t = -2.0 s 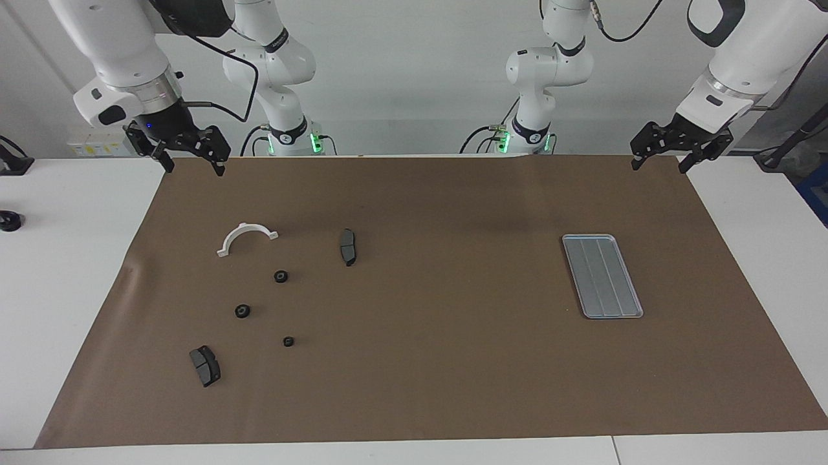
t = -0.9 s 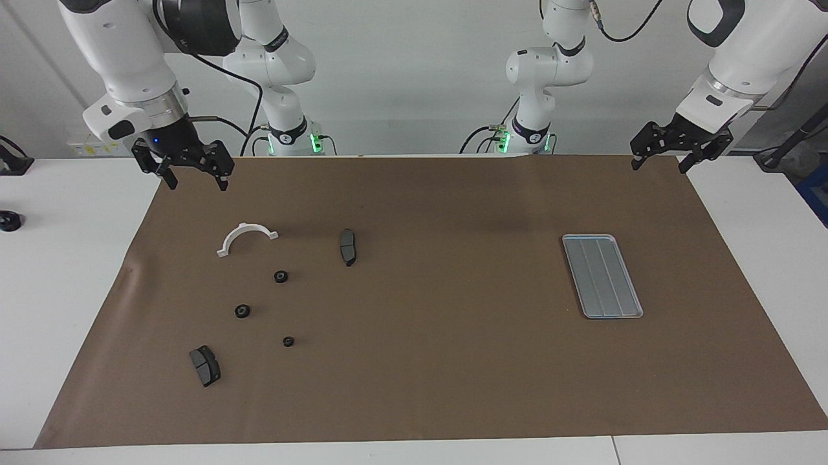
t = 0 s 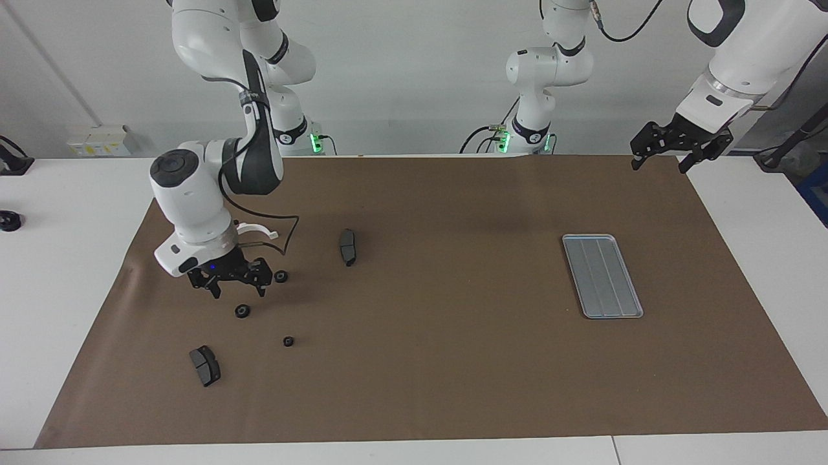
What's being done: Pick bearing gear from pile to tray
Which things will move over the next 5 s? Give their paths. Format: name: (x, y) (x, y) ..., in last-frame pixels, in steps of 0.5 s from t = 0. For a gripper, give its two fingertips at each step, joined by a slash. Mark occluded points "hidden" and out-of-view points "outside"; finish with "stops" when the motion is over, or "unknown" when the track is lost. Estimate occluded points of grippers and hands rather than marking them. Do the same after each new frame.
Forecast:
black bearing gear: (242, 311) (242, 311) (242, 311) (242, 311) (250, 309) (300, 295) (394, 278) (430, 282) stops
robot's left gripper: (638, 166)/(682, 168) (638, 166)/(682, 168) (638, 166)/(682, 168) (638, 166)/(682, 168) (638, 166)/(682, 168) (638, 166)/(682, 168) (638, 166)/(682, 168) (637, 165)/(681, 168) (628, 180)/(673, 183) (548, 216)/(589, 215) (477, 252)/(515, 247)
robot's right gripper: (224, 305)/(264, 302) (220, 314)/(259, 308) (230, 316)/(255, 312) (233, 316)/(256, 312) (238, 316)/(253, 313) (287, 300)/(302, 299) (393, 278)/(406, 279) (429, 286)/(442, 287) (422, 287)/(450, 290) (366, 290)/(405, 294) (286, 285)/(327, 282)

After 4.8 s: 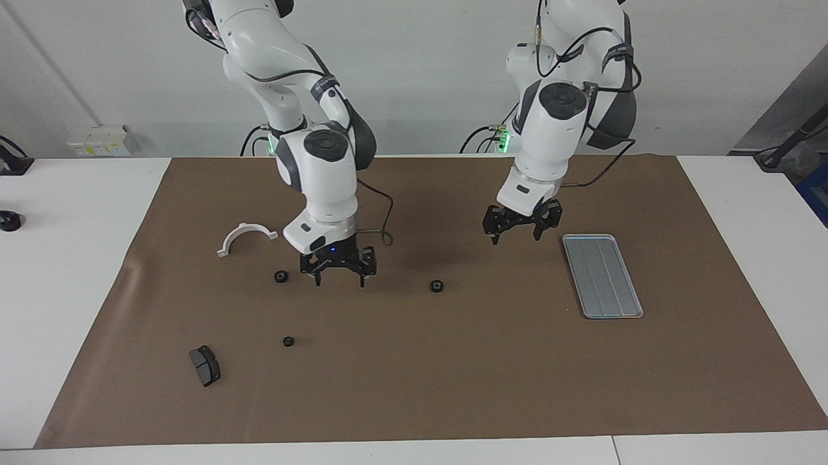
black bearing gear: (436, 285) (436, 285) (436, 285) (436, 285) (439, 285) (472, 282) (531, 267) (581, 253) (603, 250) stops
black bearing gear: (281, 276) (281, 276) (281, 276) (281, 276) (280, 276) (284, 277) (332, 273) (393, 277) (425, 285) (431, 292) (431, 292)
robot's left gripper: (497, 242)/(535, 238) (443, 272)/(479, 267) (425, 291)/(457, 288) (423, 288)/(451, 286) (433, 290)/(445, 288) (460, 287)/(473, 284) (535, 273)/(547, 270) (577, 254)/(589, 250) (607, 254)/(618, 251) (604, 255)/(616, 252) (600, 259)/(615, 256)
robot's right gripper: (321, 283)/(361, 285) (262, 286)/(301, 277) (262, 286)/(297, 274) (270, 284)/(294, 276) (273, 283)/(288, 278) (276, 283)/(289, 279) (314, 277)/(329, 275) (389, 278)/(403, 278) (419, 290)/(433, 291) (414, 291)/(445, 292) (365, 301)/(405, 303)

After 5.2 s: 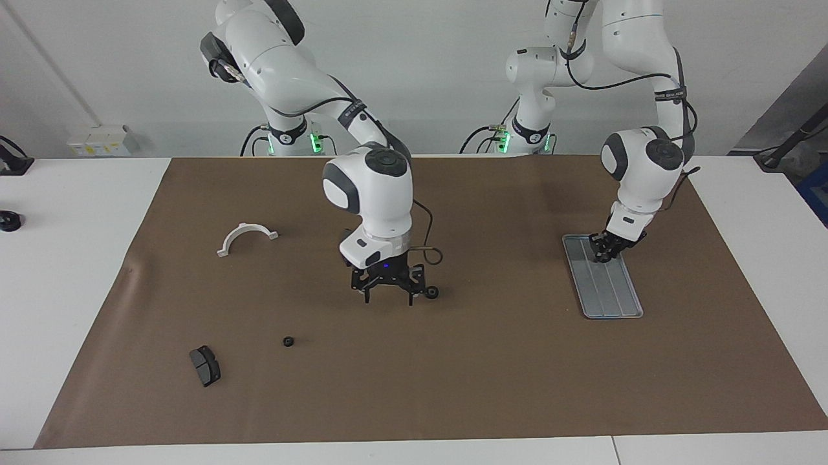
black bearing gear: (431, 292) (431, 292) (431, 292) (431, 292) (431, 292) (431, 292) (443, 293) (488, 285) (599, 286) (599, 296) (600, 299)
small black bearing gear: (288, 341) (288, 341) (288, 341) (288, 341) (288, 341) (287, 341) (292, 339) (322, 314) (422, 280) stops
robot's left gripper: (600, 261)/(622, 257) (583, 264)/(621, 262) (503, 273)/(542, 273) (433, 285)/(469, 284) (422, 292)/(459, 292) (419, 296)/(447, 294) (437, 300)/(450, 298) (519, 286)/(532, 283) (594, 292)/(607, 289) (596, 303)/(608, 300) (593, 304)/(617, 300)
robot's right gripper: (345, 303)/(386, 304) (283, 322)/(325, 316) (265, 340)/(305, 332) (274, 338)/(306, 331) (279, 341)/(296, 338) (281, 341)/(291, 339) (287, 338)/(296, 337) (348, 301)/(358, 301) (417, 280)/(426, 280) (417, 279)/(431, 280) (365, 291)/(404, 296)

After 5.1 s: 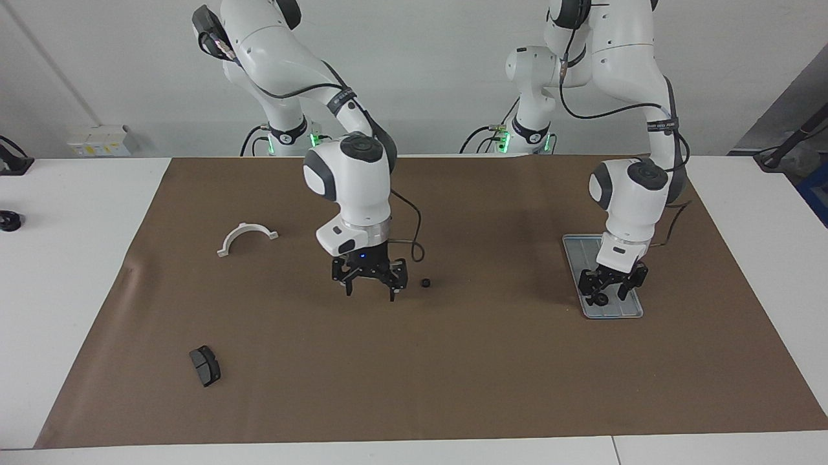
small black bearing gear: (426, 283) (426, 283) (426, 283) (426, 283) (426, 283) (426, 283) (428, 283) (467, 276) (548, 261) (587, 258) (595, 257)
robot's left gripper: (592, 303)/(620, 298) (549, 286)/(588, 285) (467, 278)/(504, 278) (422, 285)/(457, 285) (419, 289)/(449, 289) (413, 286)/(440, 287) (423, 286)/(431, 286) (456, 281)/(465, 280) (547, 265)/(556, 263) (587, 260)/(595, 258) (593, 260)/(602, 258)
robot's right gripper: (352, 293)/(391, 299) (266, 289)/(309, 296) (187, 240)/(232, 245) (150, 182)/(196, 186) (153, 174)/(198, 179) (163, 176)/(209, 180) (169, 176)/(215, 179) stops

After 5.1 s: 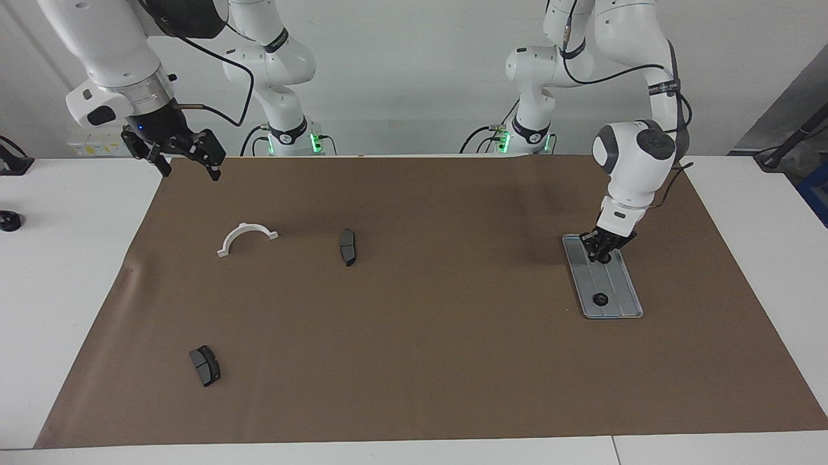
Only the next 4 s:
robot's left gripper: (593, 260)/(601, 258) (587, 263)/(595, 261) (581, 264)/(612, 259) (608, 237)/(649, 234) (630, 196)/(677, 196) (625, 180)/(671, 181) stops

